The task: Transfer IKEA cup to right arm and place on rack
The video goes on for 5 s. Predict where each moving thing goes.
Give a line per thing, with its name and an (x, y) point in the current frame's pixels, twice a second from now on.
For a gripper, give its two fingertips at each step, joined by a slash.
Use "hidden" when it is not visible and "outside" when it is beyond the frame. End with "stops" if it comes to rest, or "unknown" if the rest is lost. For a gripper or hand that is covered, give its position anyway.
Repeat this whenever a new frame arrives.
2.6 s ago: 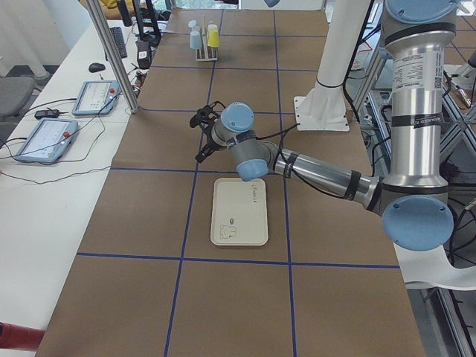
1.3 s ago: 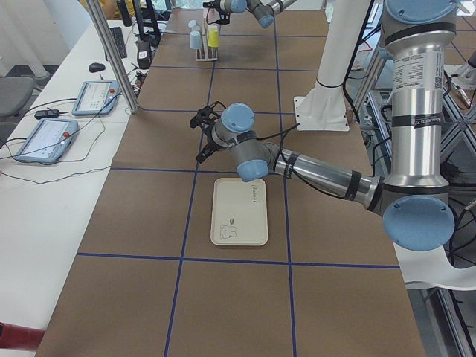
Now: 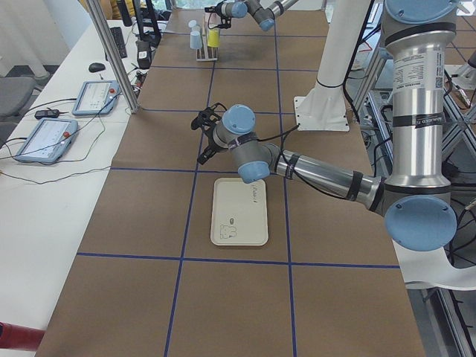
robot's left gripper: (203, 159)/(219, 143) (203, 160)/(218, 144) (203, 159)/(218, 144) (203, 159)/(218, 144) (203, 160)/(219, 144) (203, 160)/(219, 144) (203, 160)/(219, 144) (203, 160)/(219, 144) (204, 163)/(219, 147) (201, 196)/(213, 176) (201, 237)/(206, 215)
robot's right gripper: (215, 10)/(207, 11) (216, 11)/(207, 12) (216, 12)/(207, 13) (217, 13)/(206, 15) (215, 12)/(204, 13) (214, 6)/outside (220, 11)/outside (227, 10)/(224, 2) (236, 10)/(235, 3) stops

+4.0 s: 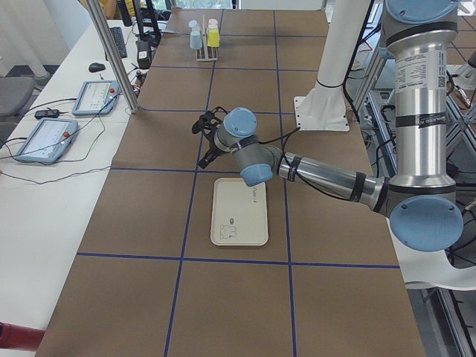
robot's left gripper: (204, 163)/(219, 147) (201, 197)/(213, 177) (201, 238)/(206, 216) (204, 259)/(212, 235) (201, 245)/(211, 222) (198, 242)/(209, 218) (197, 241)/(208, 218) (198, 243)/(209, 220) (202, 248)/(212, 224) (224, 268)/(230, 242) (234, 277)/(239, 250)

